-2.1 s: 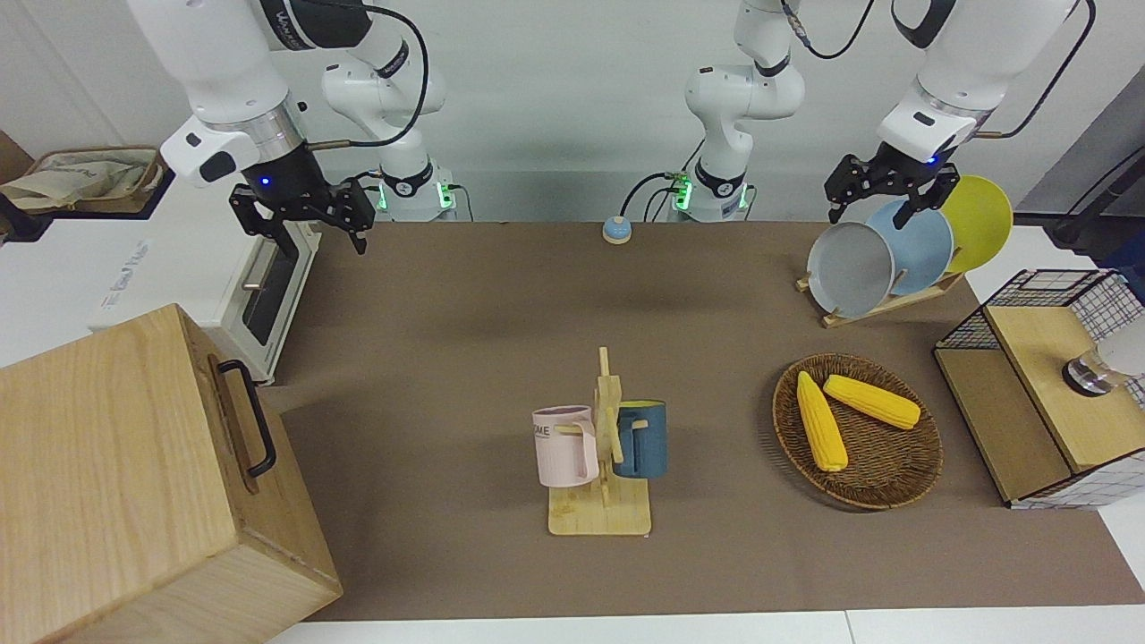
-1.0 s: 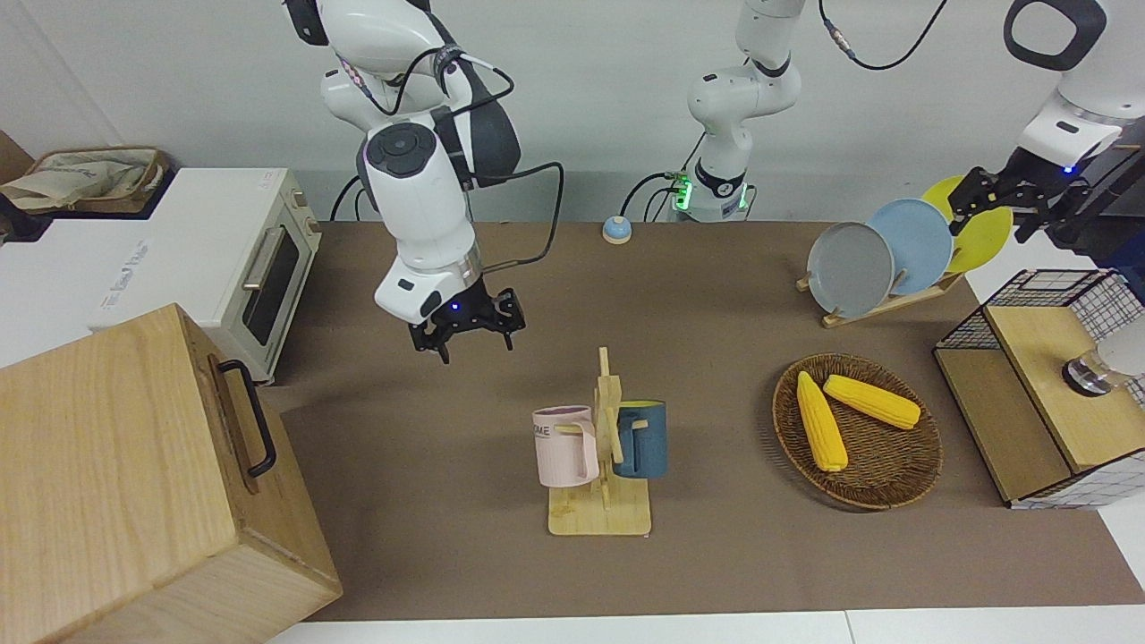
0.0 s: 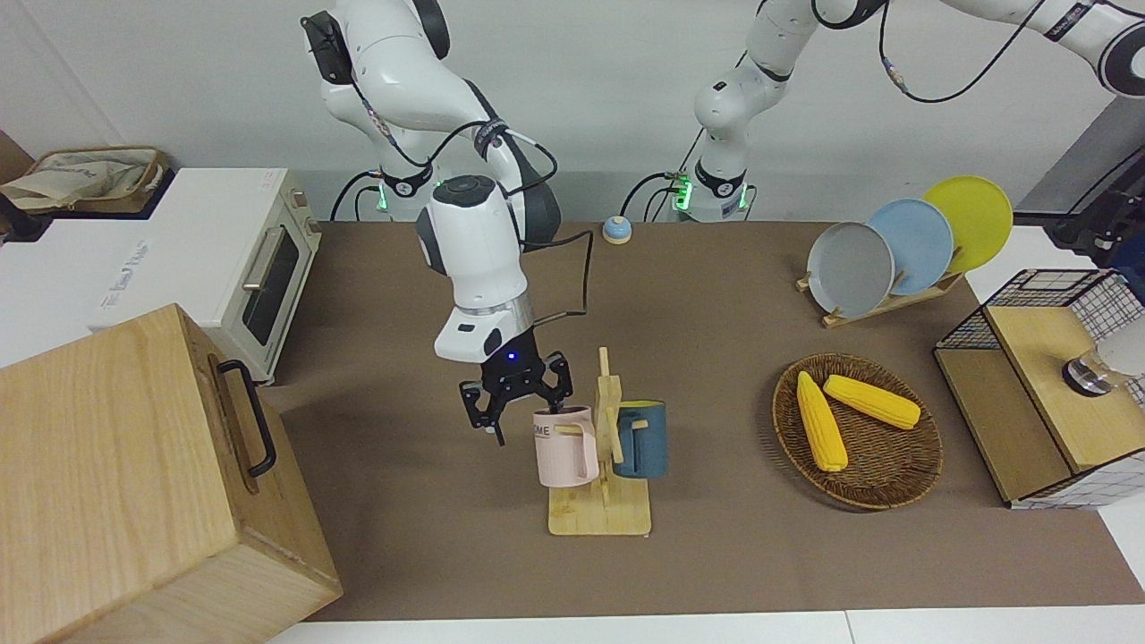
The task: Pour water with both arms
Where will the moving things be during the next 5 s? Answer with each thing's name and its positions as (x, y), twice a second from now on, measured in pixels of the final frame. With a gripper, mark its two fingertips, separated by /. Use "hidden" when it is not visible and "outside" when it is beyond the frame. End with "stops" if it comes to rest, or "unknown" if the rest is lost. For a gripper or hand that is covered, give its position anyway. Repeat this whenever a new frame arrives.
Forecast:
pink mug: (565, 445) (567, 445) (559, 449) (510, 437) (435, 413) (507, 372) (580, 330) (643, 306) (676, 318) (685, 327) (687, 329)
white and clear bottle with metal base: (1115, 358) (1115, 358) (1117, 358) (1120, 356) (1122, 352) (1086, 319) (1051, 285) (995, 256) (904, 243) (846, 241) (830, 240)
left gripper: (501, 444)/(556, 417) (522, 448)/(546, 423) (523, 451)/(534, 428) (475, 437)/(486, 415) (401, 411)/(413, 390) (477, 368)/(489, 351) (554, 324)/(565, 312) (619, 299)/(630, 289) (651, 311)/(662, 301) (655, 315)/(685, 307) (647, 301)/(703, 299)
right gripper: (1081, 256)/(1140, 274) (1113, 312)/(1143, 324) (1112, 347)/(1143, 354) (1118, 357)/(1143, 363) (1129, 358)/(1143, 363) (1079, 327)/(1110, 329) (1028, 296)/(1076, 295) (964, 268)/(1022, 265) (875, 254)/(930, 251) (818, 251)/(871, 248) (803, 250)/(855, 247)

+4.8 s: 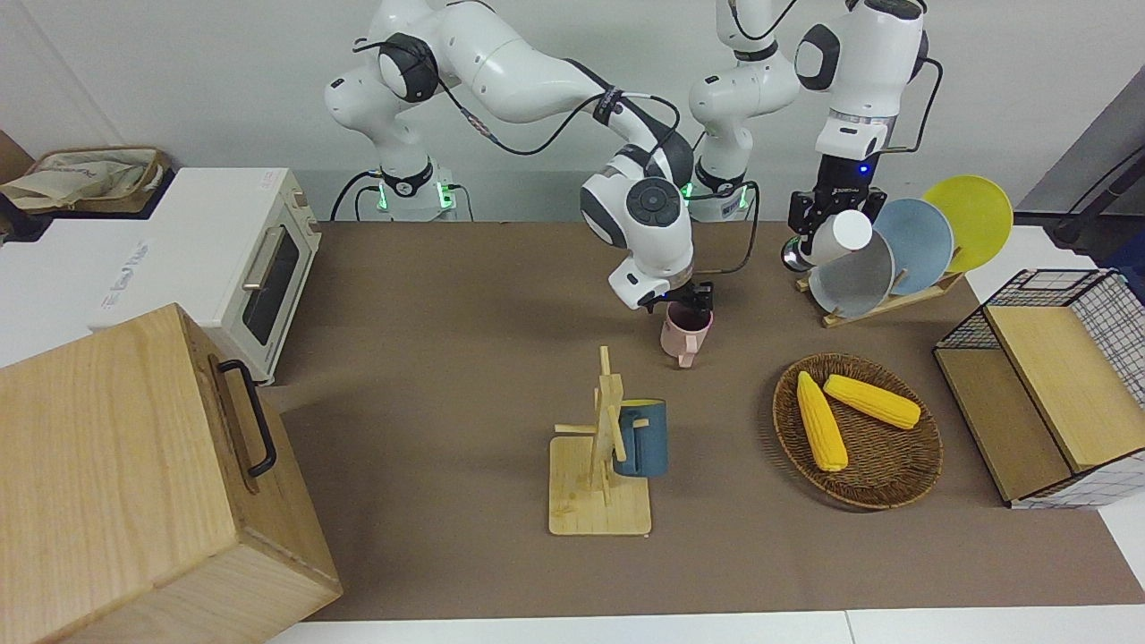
white and clear bottle with metal base: (830, 240) (818, 241) (779, 247) (738, 253) (710, 259) (699, 263) stops
left gripper: (651, 311)/(705, 306) (617, 286)/(676, 289) (514, 269)/(578, 275) (366, 268)/(435, 271) (280, 254)/(350, 258) (262, 250)/(334, 252) (267, 250)/(339, 251) stops
right gripper: (803, 250)/(855, 247) (792, 251)/(843, 248) (755, 253)/(804, 251) (715, 257)/(763, 255) (689, 262)/(735, 259) stops

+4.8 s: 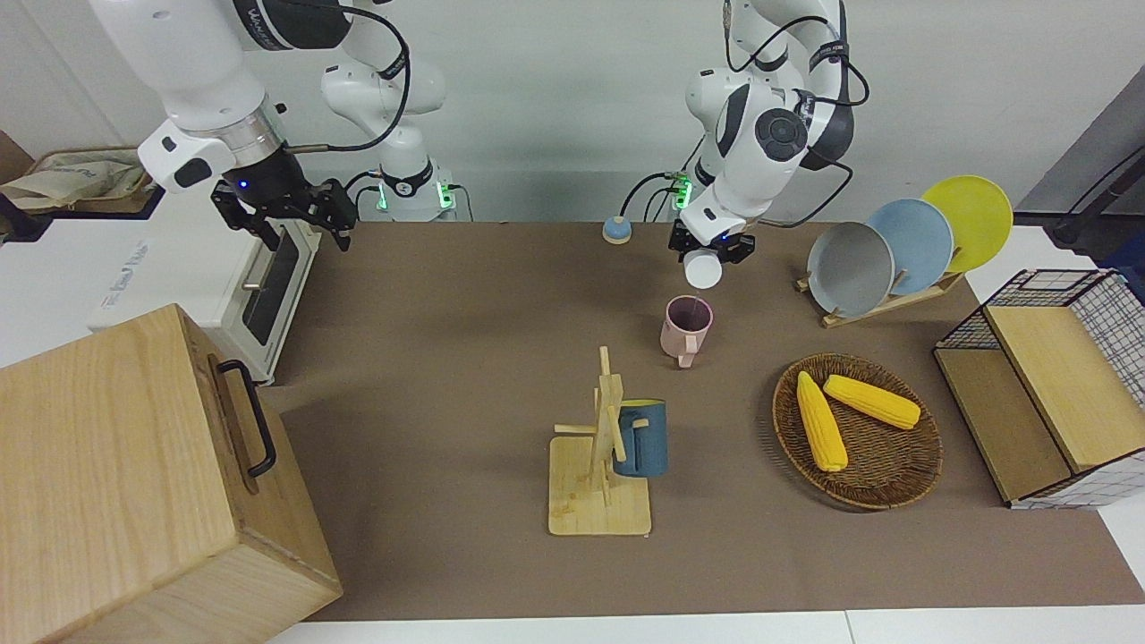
white and clear bottle with metal base: (703, 267) (705, 267) (705, 262) (705, 268) (705, 269) (705, 268) (706, 265) (709, 262) (711, 263) (754, 270) (823, 279)
right gripper: (682, 259)/(726, 261) (683, 259)/(728, 261) (683, 255)/(728, 257) (683, 260)/(728, 262) (683, 260)/(728, 261) (683, 259)/(728, 261) (685, 257)/(729, 259) (688, 259)/(733, 259) (689, 267)/(736, 264) (730, 277)/(779, 273) (798, 288)/(848, 283)

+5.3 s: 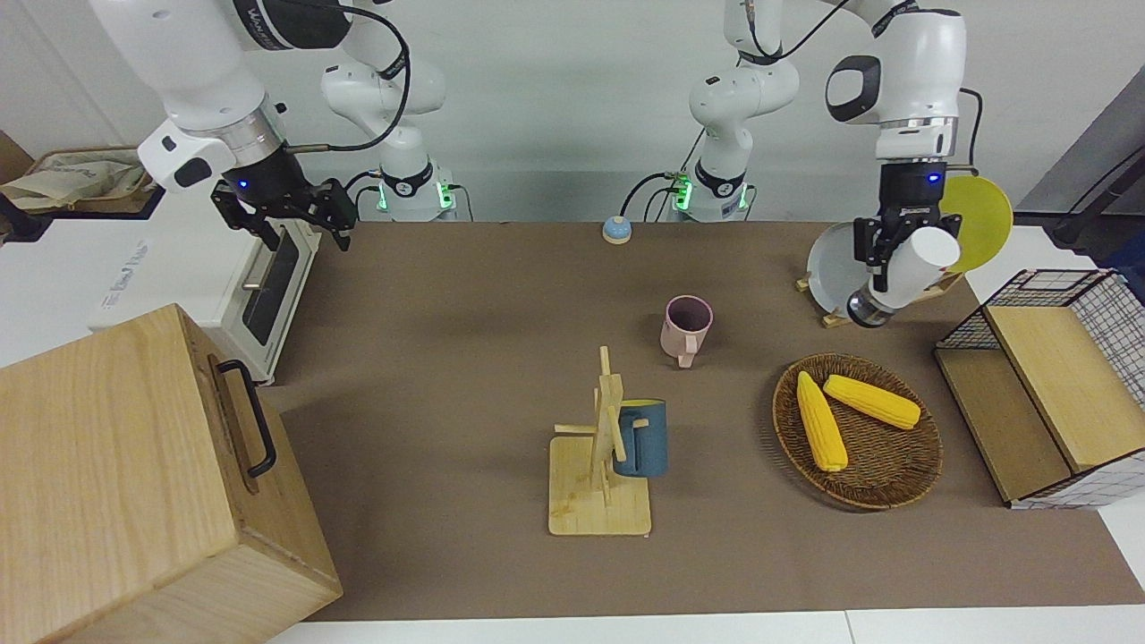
white and clear bottle with metal base: (905, 276) (1030, 283) (1112, 307) (1129, 329) (1118, 337) (1108, 342) stops
right gripper: (880, 290)/(934, 283) (1001, 296)/(1059, 291) (1102, 312)/(1143, 313) (1130, 328)/(1143, 332) (1118, 335)/(1143, 339) (1107, 343)/(1143, 345) (1102, 343)/(1143, 345) (1099, 339)/(1143, 342) (1093, 321)/(1142, 327) (1083, 283)/(1138, 294) (1073, 245)/(1135, 261)

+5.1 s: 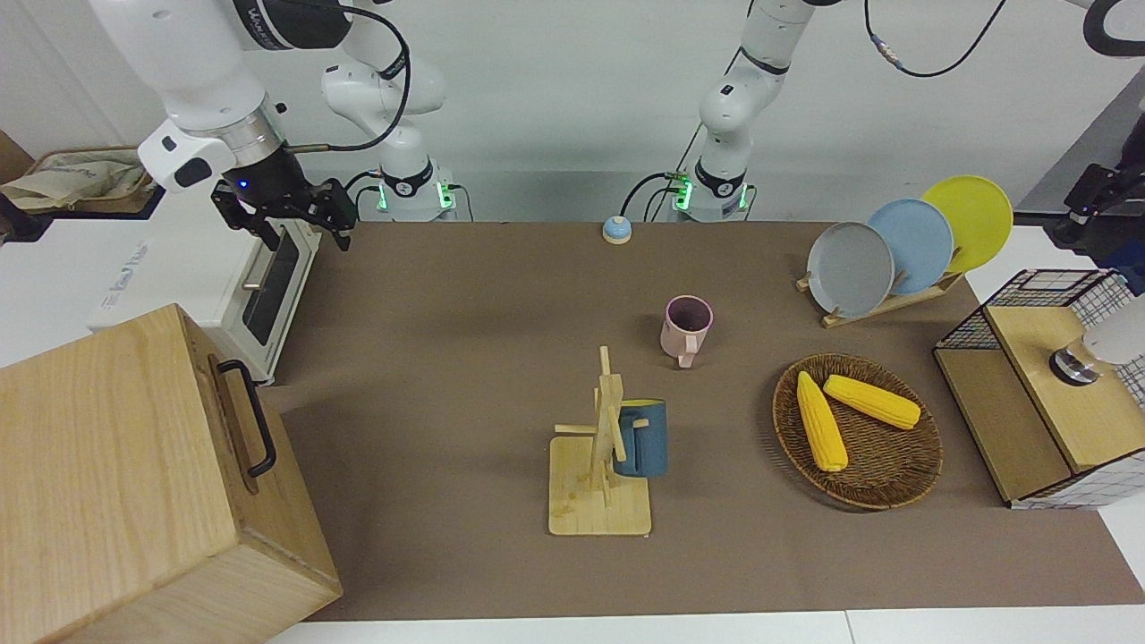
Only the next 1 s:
right gripper: (1070, 234)/(1134, 252) (1012, 231)/(1082, 245) (945, 237)/(1013, 244)

